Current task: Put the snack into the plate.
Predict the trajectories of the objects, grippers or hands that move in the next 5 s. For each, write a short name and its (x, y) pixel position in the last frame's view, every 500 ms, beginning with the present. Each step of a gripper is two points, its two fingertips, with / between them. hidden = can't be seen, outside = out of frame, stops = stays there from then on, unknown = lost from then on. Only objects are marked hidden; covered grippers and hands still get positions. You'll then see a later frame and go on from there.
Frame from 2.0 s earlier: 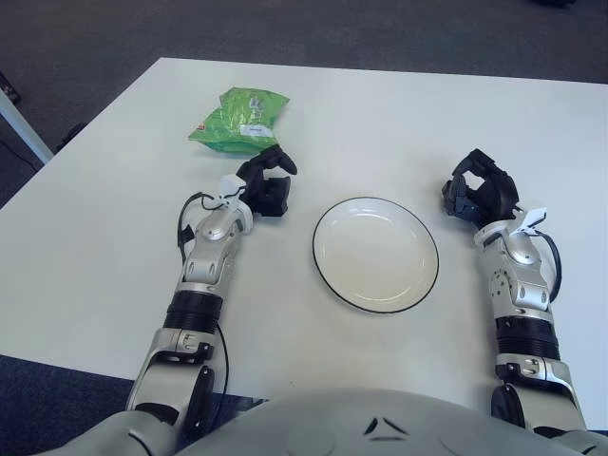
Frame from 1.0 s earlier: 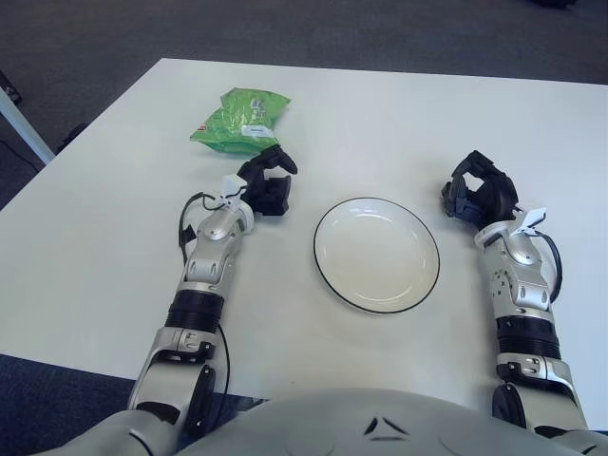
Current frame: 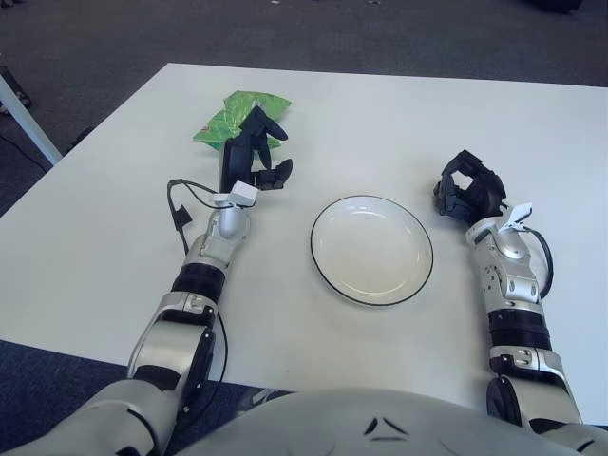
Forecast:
green chip bag: (241, 122) (233, 120) (233, 120) (233, 120) (233, 120) (233, 120) (236, 119) (240, 123) (253, 130) (266, 147) (266, 174)
left gripper: (290, 160)/(286, 139) (262, 145)/(257, 122) (258, 98)/(250, 72) (263, 96)/(255, 71) (269, 106)/(258, 77) (264, 122)/(257, 88) (263, 130)/(254, 102) (265, 138)/(254, 107) (272, 144)/(271, 112) (261, 160)/(281, 131) (242, 180)/(279, 159)

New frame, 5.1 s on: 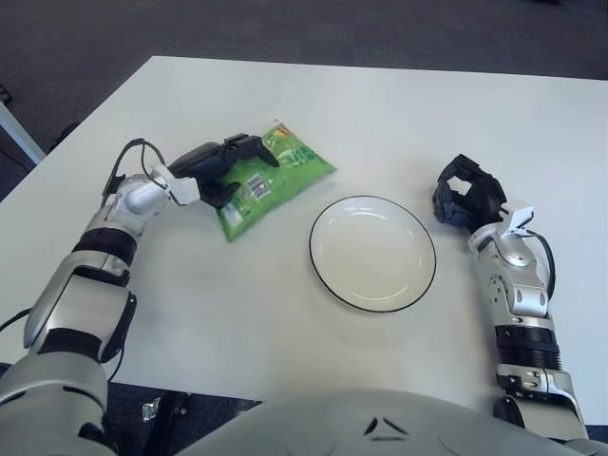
green chip bag: (265, 180) (254, 196) (250, 200) (250, 200) (250, 200) (250, 200) (250, 200) (251, 199) (254, 196) (261, 187) (269, 177)
left gripper: (238, 184)/(278, 165) (225, 160)/(261, 165) (238, 143)/(254, 142) (256, 149)/(255, 121) (265, 164)/(257, 105) (261, 191)/(255, 119) (257, 218)/(254, 133) (259, 216)/(252, 141) (264, 208)/(253, 145) (275, 200)/(262, 141) (287, 193)/(272, 136)

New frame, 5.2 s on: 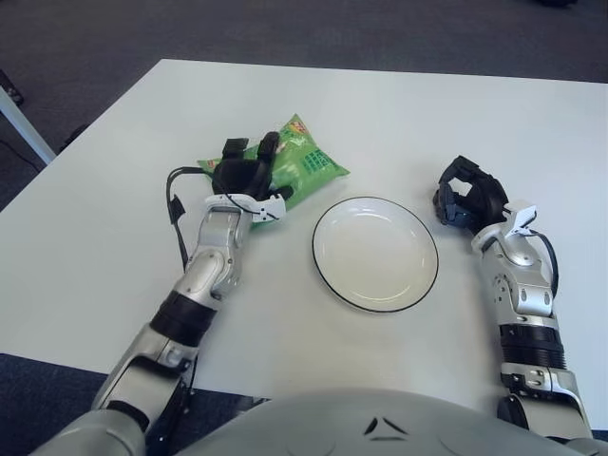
green chip bag: (272, 174) (274, 167) (277, 161) (276, 156) (284, 143) (294, 124) (323, 141) (352, 157) (381, 174) (380, 203) (379, 229)
left gripper: (292, 190)/(275, 135) (286, 182)/(278, 133) (280, 173)/(281, 130) (275, 164)/(282, 127) (280, 149)/(283, 116) (283, 130)/(283, 93) (307, 145)/(318, 107) (331, 160)/(352, 120) (354, 175)/(387, 134) (354, 196)/(390, 162) (355, 216)/(393, 190)

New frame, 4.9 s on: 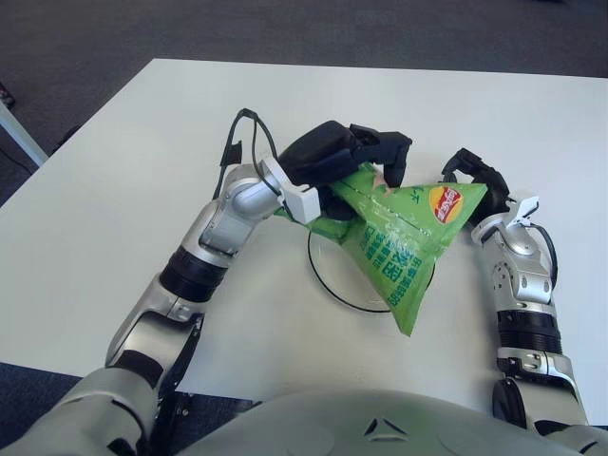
green chip bag: (379, 226) (379, 233) (385, 231) (387, 233) (386, 239) (384, 244) stops
left gripper: (354, 213)/(393, 185) (355, 226)/(393, 203) (360, 233)/(396, 207) (364, 238)/(410, 198) (363, 244)/(430, 185) (363, 251)/(451, 171) (357, 232)/(434, 146) (347, 209)/(414, 120) (328, 178)/(378, 86) (312, 147)/(347, 61) (294, 117)/(317, 63)

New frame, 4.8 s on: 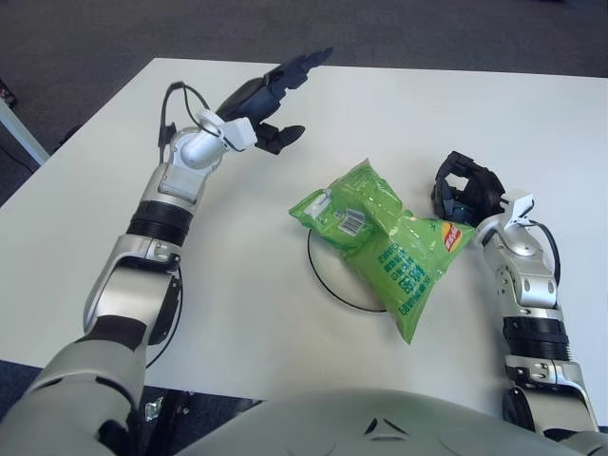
left gripper: (304, 128)/(332, 49) (278, 100)/(295, 85) (307, 125)/(292, 83) (281, 154)/(278, 126) (267, 145)/(276, 140) (269, 151)/(277, 146) (273, 161)/(280, 155) (276, 164)/(283, 158) (279, 169)/(285, 161) (280, 172)/(287, 165) (278, 173)/(286, 168)
right gripper: (441, 179)/(436, 179) (440, 179)/(435, 179) (438, 180)/(434, 180) (437, 179)/(433, 179) (436, 178)/(433, 179) (436, 177)/(432, 178) (442, 176)/(438, 177) (456, 173)/(450, 173) (460, 172)/(454, 170) stops

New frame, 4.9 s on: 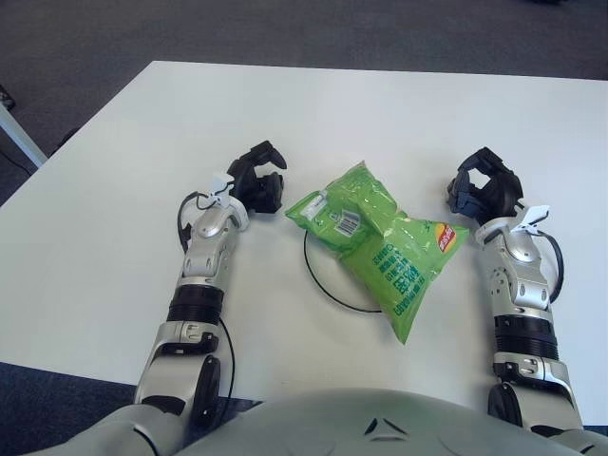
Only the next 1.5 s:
right gripper: (463, 172)/(457, 170) (461, 176)/(457, 175) (471, 164)/(474, 160) (473, 161)/(477, 155)

